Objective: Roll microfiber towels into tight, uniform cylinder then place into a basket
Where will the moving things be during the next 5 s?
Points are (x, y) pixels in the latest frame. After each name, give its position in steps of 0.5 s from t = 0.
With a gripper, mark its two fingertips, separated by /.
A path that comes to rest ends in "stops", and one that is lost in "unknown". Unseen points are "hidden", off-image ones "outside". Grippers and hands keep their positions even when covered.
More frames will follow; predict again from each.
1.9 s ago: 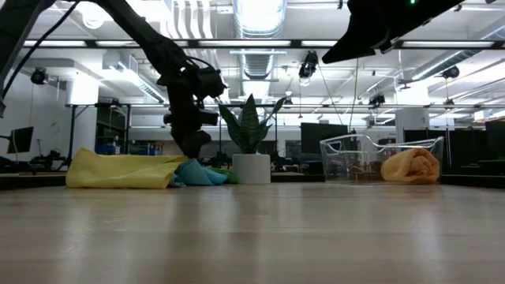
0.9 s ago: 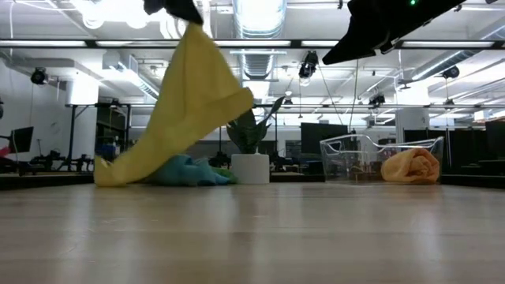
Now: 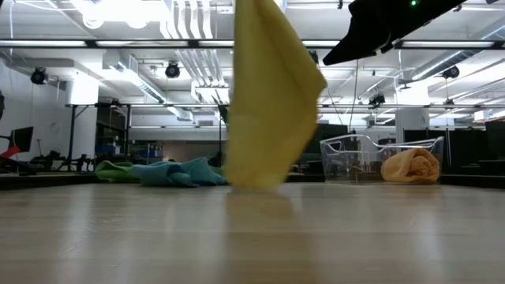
yellow microfiber towel: (270, 91) (236, 106) (226, 103) (239, 106) (234, 106) (229, 106) (229, 106) (233, 106) (246, 120) (273, 108) (277, 94)
robot's left gripper: outside outside outside outside outside outside outside outside outside (235, 19)/(235, 19) (236, 4)/(236, 4)
robot's right gripper: (324, 63)/(324, 63) (323, 75)/(329, 75) (304, 87)/(303, 86) (295, 94)/(295, 91) (293, 110)/(289, 109) (281, 128)/(278, 126) (279, 119)/(277, 119) (287, 127)/(287, 127) (319, 87)/(319, 87) (334, 35)/(334, 35) (330, 16)/(330, 16)

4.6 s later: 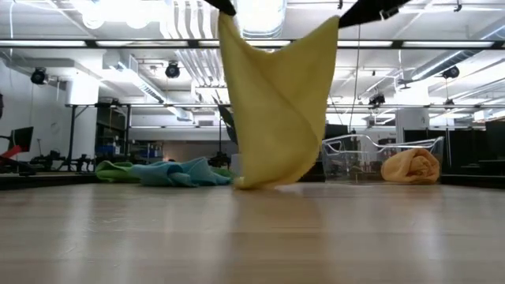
yellow microfiber towel: (279, 104) (276, 92) (274, 86) (281, 97) (280, 105) (277, 109) (280, 131) (249, 178) (260, 182) (272, 186) (272, 186)
robot's left gripper: (236, 17)/(236, 17) outside outside (227, 24)/(227, 24) (224, 31)/(224, 31) (229, 40)/(229, 40) (201, 79)/(201, 79) (182, 110)/(182, 110) (198, 150)/(198, 150) (203, 133)/(203, 133) (203, 133)/(203, 133)
robot's right gripper: (335, 26)/(335, 26) (329, 18)/(329, 18) (331, 6)/(331, 6) (334, 6)/(334, 6) (338, 16)/(338, 16) (351, 28)/(351, 28) (397, 47)/(397, 47) (448, 88)/(448, 88) (445, 107)/(444, 108) (422, 164)/(410, 168) (398, 191)/(392, 188)

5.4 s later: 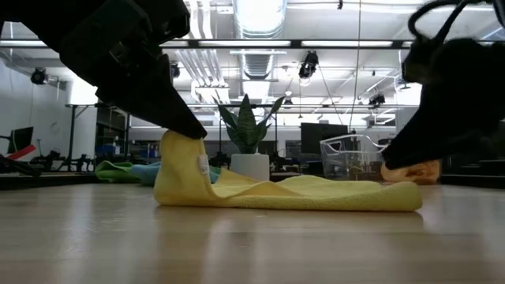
yellow microfiber towel: (272, 186) (272, 186) (272, 186) (272, 186) (271, 183) (285, 167) (274, 145) (198, 129) (155, 114) (241, 99) (279, 114)
robot's left gripper: (202, 133)/(202, 133) (203, 132)/(203, 132) (204, 132)/(204, 132) (204, 131)/(204, 131) (204, 131)/(204, 131) (206, 78)/(206, 78) (208, 41)/(208, 41) outside (204, 4)/(204, 4) outside outside
robot's right gripper: (384, 159)/(387, 166) (381, 169)/(392, 188) (385, 170)/(395, 188) (381, 183)/(391, 197) (385, 188)/(386, 190) (395, 150)/(395, 150) (412, 66)/(412, 66) (371, 10)/(371, 10) (360, 1)/(360, 1) (353, 15)/(354, 15) (357, 70)/(354, 71)

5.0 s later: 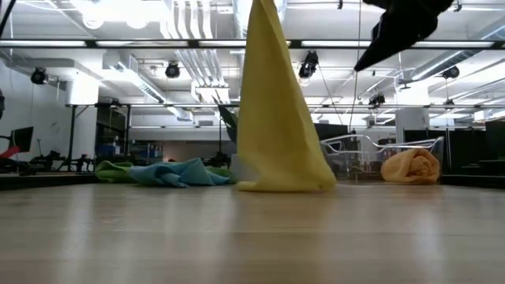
yellow microfiber towel: (279, 114) (268, 114) (268, 115) (268, 116) (268, 116) (268, 116) (268, 116) (280, 87) (270, 101) (276, 101) (283, 110)
robot's left gripper: outside outside outside outside outside outside outside outside (245, 9)/(245, 9) (235, 14)/(235, 14) (225, 52)/(225, 52)
robot's right gripper: (357, 70)/(354, 71) (333, 105)/(328, 102) (335, 126)/(328, 125) (332, 133)/(326, 135) (327, 140)/(322, 142) (321, 135)/(318, 136) (318, 134)/(318, 134) (338, 65)/(338, 65) (331, 45)/(331, 45) (337, 27)/(337, 27) (348, 37)/(348, 37)

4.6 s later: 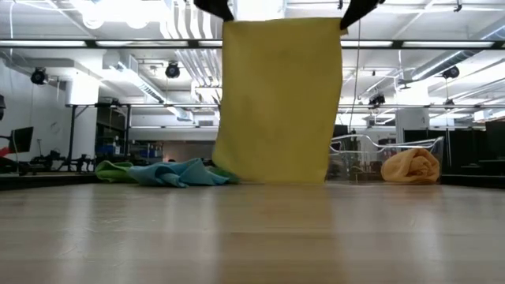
yellow microfiber towel: (278, 100) (285, 113) (288, 113) (276, 98) (275, 95) (281, 105) (299, 140) (322, 160) (304, 164) (293, 156) (311, 109)
robot's left gripper: (235, 21)/(235, 21) (223, 54)/(223, 54) (203, 50)/(203, 50) outside (221, 5)/(221, 5) (199, 27)/(199, 27) (168, 89)/(168, 89) (181, 91)/(181, 91) (181, 124)/(181, 124) (184, 104)/(184, 104) (173, 18)/(173, 18)
robot's right gripper: (340, 29)/(340, 29) (351, 38)/(351, 38) (375, 55)/(375, 55) (356, 11)/(356, 11) (351, 11)/(352, 11) (380, 42)/(380, 42) (459, 74)/(459, 74) (494, 125)/(494, 125) (406, 135)/(406, 135) (401, 130)/(401, 130) outside

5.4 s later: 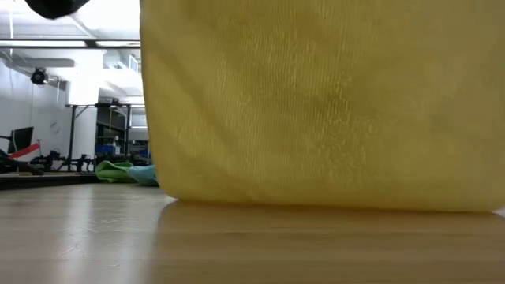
yellow microfiber towel: (335, 95) (324, 134) (316, 168) (324, 177) (331, 185) (331, 185) (331, 185) (326, 184) (320, 183) stops
robot's left gripper: outside (180, 67)/(180, 67) (185, 113)/(185, 113) (185, 123)/(185, 123) (239, 154)/(239, 154) (234, 172)/(234, 172) (223, 182)/(223, 182) (213, 185)/(213, 185) (216, 163)/(216, 163) (212, 179)/(216, 177) (209, 184)/(213, 181)
robot's right gripper: outside (491, 64)/(491, 64) (444, 129)/(444, 129) (432, 144)/(432, 144) (423, 139)/(423, 139) (415, 145)/(415, 144) (401, 145)/(401, 145) stops

